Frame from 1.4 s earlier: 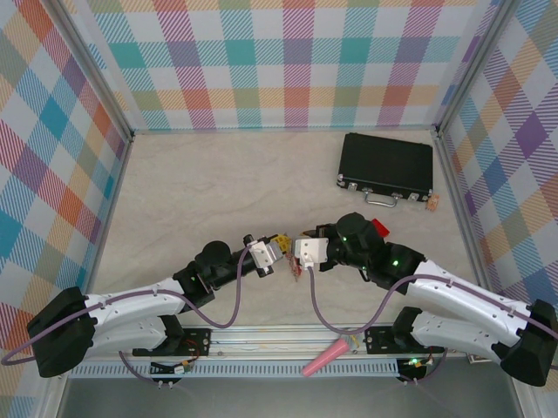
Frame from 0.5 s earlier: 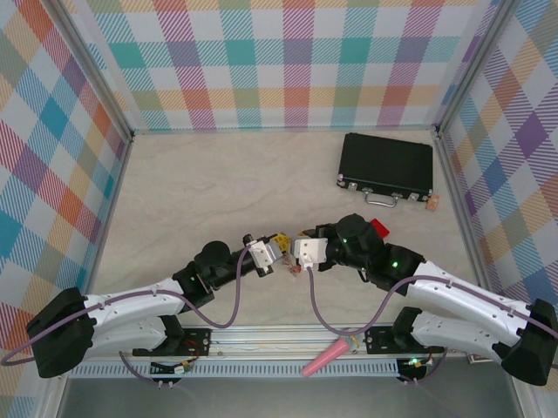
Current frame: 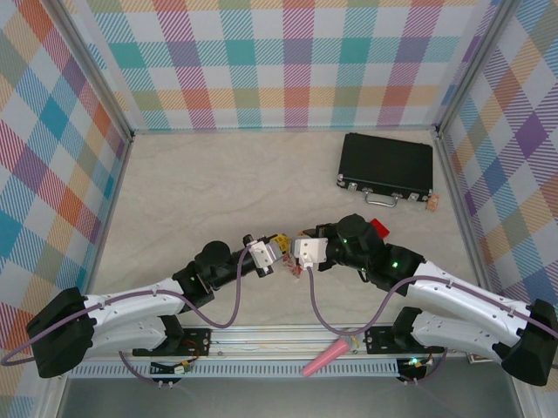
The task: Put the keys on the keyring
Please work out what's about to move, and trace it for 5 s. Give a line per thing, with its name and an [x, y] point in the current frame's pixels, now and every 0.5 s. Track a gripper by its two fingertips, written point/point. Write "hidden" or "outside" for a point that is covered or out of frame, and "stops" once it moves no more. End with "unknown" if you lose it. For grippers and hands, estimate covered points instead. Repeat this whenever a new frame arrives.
keyring with red handle and tagged keys: [293, 258] [292, 257] [291, 257] [291, 256] [293, 254] [295, 252] [292, 241] [289, 230] [287, 221] stops
robot's left gripper: [288, 240]/[289, 240] [289, 240]/[289, 240] [288, 239]/[288, 239] [288, 239]/[288, 239] [288, 239]/[288, 239] [293, 234]/[293, 234] [296, 225]/[296, 225] [292, 210]/[292, 210] [284, 201]/[284, 201] stops
robot's right gripper: [299, 237]/[299, 237] [296, 239]/[296, 239] [296, 239]/[296, 239] [296, 242]/[296, 242] [297, 241]/[297, 241] [299, 238]/[299, 238] [307, 235]/[315, 223] [316, 225]/[329, 213] [312, 199]/[323, 193] [316, 193]/[337, 193] [312, 196]/[317, 193]

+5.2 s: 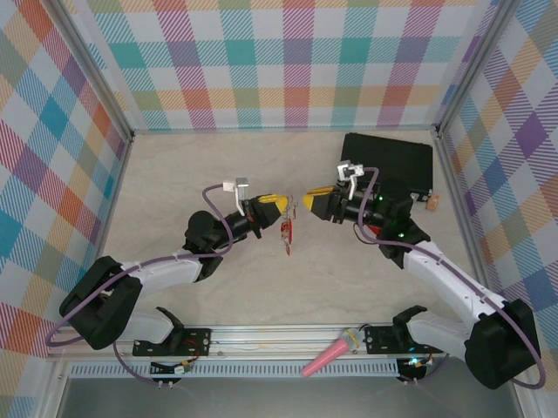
keyring with red handle and tagged keys: [288, 224] [287, 224] [285, 224] [284, 225] [286, 236] [289, 247] [292, 255] [297, 250] [295, 253] stops
robot's left gripper: [285, 198]/[285, 198] [285, 197]/[285, 197] [285, 197]/[285, 197] [283, 195]/[284, 197] [274, 199]/[277, 204] [277, 212]/[280, 218] [283, 228]/[286, 235] [286, 230]/[289, 238] [288, 231]/[291, 237] [293, 238]/[293, 238] [295, 236]/[295, 236]
robot's right gripper: [304, 198]/[307, 194] [294, 203]/[296, 201] [289, 202]/[290, 200] [289, 201]/[289, 201] [293, 209]/[293, 209] [297, 222]/[297, 222] [298, 230]/[298, 230] [296, 233]/[296, 233] [294, 236]/[294, 236] [296, 237]/[296, 237] [297, 235]/[301, 225]

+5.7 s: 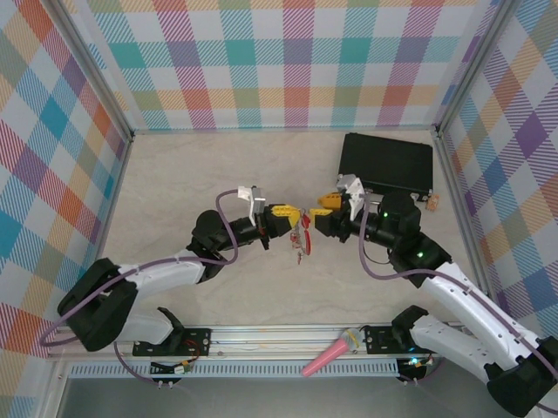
keyring with red handle and tagged keys: [302, 233] [305, 219] [301, 225] [296, 225] [294, 223] [300, 223] [295, 221] stops
robot's left gripper: [299, 212]/[299, 212] [299, 199]/[299, 199] [298, 199]/[298, 199] [297, 198]/[297, 198] [297, 198]/[297, 198] [295, 197]/[295, 197] [294, 196]/[294, 196] stops
robot's right gripper: [310, 211]/[318, 201] [310, 202]/[314, 196] [308, 201]/[309, 199] [308, 202]/[308, 202] [304, 207]/[305, 204] [309, 202]/[313, 195] [303, 197]/[304, 193] [305, 194]/[307, 189] [300, 197]/[301, 193] [297, 197]/[298, 195] [298, 201]/[298, 201]

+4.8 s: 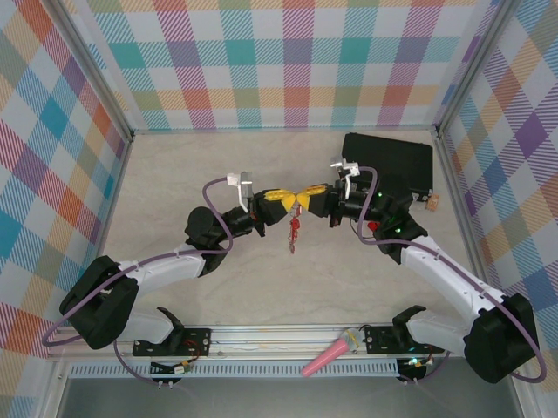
keyring with red handle and tagged keys: [295, 223] [295, 226] [296, 228] [296, 231] [295, 222] [293, 213] [286, 202] [288, 200] [289, 201] stops
robot's left gripper: [294, 195]/[294, 196] [288, 197]/[290, 201] [291, 201]/[293, 204] [294, 205]/[294, 205] [292, 198]/[292, 198] [286, 185]/[286, 185] [289, 170]/[289, 170] stops
robot's right gripper: [298, 197]/[298, 197] [301, 205]/[301, 204] [298, 208]/[298, 208] [297, 209]/[297, 209] [300, 207]/[301, 203] [305, 188]/[308, 184] [290, 191]/[292, 188] [289, 192]/[291, 188] [295, 193]/[299, 187] [305, 185]/[308, 180] [298, 180]/[300, 177]

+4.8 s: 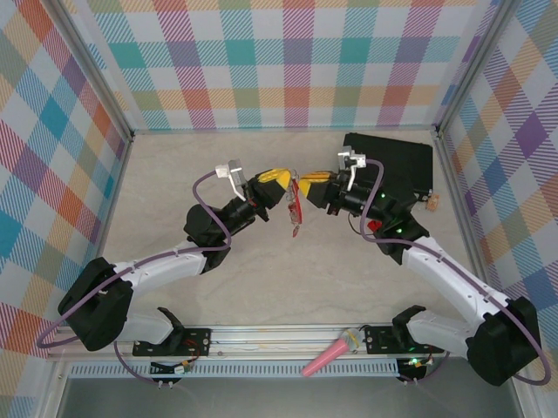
keyring with red handle and tagged keys: [294, 203] [292, 203] [289, 203] [288, 203] [288, 202] [287, 201] [289, 203] [290, 206] [292, 217] [290, 225] [289, 228]
robot's left gripper: [288, 172]/[288, 172] [288, 172]/[288, 172] [288, 172]/[288, 172] [287, 171]/[287, 171] [287, 171]/[287, 171] [288, 172]/[288, 172] [289, 173]/[289, 173] [289, 172]/[289, 173] [271, 167]/[274, 173] [275, 183]/[278, 188] [285, 187]/[286, 190]
robot's right gripper: [300, 182]/[301, 179] [297, 178]/[298, 177] [296, 178]/[296, 178] [293, 178]/[294, 177] [301, 183]/[302, 179] [297, 180]/[298, 176] [294, 179]/[294, 176] [294, 179]/[294, 179] [299, 191]/[299, 191] [299, 202]/[299, 202] [296, 206]/[296, 206]

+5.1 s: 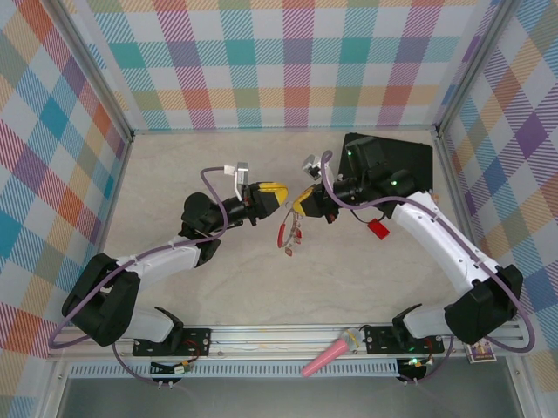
keyring with red handle and tagged keys: [289, 228] [289, 228] [285, 226] [287, 227] [289, 227] [290, 220] [291, 212] [290, 211] stops
robot's left gripper: [285, 187]/[286, 190] [287, 190]/[288, 194] [289, 197]/[289, 199] [290, 199]/[290, 202] [290, 200]/[290, 200] [286, 187]/[286, 187] [288, 182]/[288, 182] stops
robot's right gripper: [295, 207]/[295, 206] [294, 206]/[294, 206] [294, 205]/[294, 205] [294, 205]/[294, 205] [294, 205]/[294, 205] [303, 201]/[306, 195] [303, 186]/[307, 181] [296, 196]/[299, 190] [289, 200]/[292, 193] stops

